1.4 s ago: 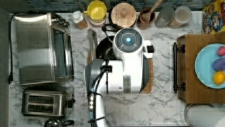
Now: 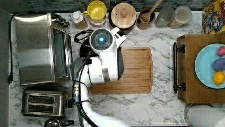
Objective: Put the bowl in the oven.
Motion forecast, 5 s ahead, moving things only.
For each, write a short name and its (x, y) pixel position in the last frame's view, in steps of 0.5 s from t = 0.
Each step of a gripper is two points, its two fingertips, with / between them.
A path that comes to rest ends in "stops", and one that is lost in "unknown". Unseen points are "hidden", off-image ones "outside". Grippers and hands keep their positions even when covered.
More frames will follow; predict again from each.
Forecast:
black bowl: (94, 52) (85, 51) (76, 51) (69, 51) hidden hidden hidden hidden hidden hidden hidden
gripper: (111, 51)/(108, 51) (102, 55)/(99, 55) (94, 56)/(91, 57) (84, 52)/(81, 52) (76, 52)/(73, 52) (76, 50)/(73, 50) (71, 53)/(68, 52) (69, 52)/(66, 52) (67, 51)/(64, 51) (68, 52)/(65, 51) (71, 54)/(63, 51)

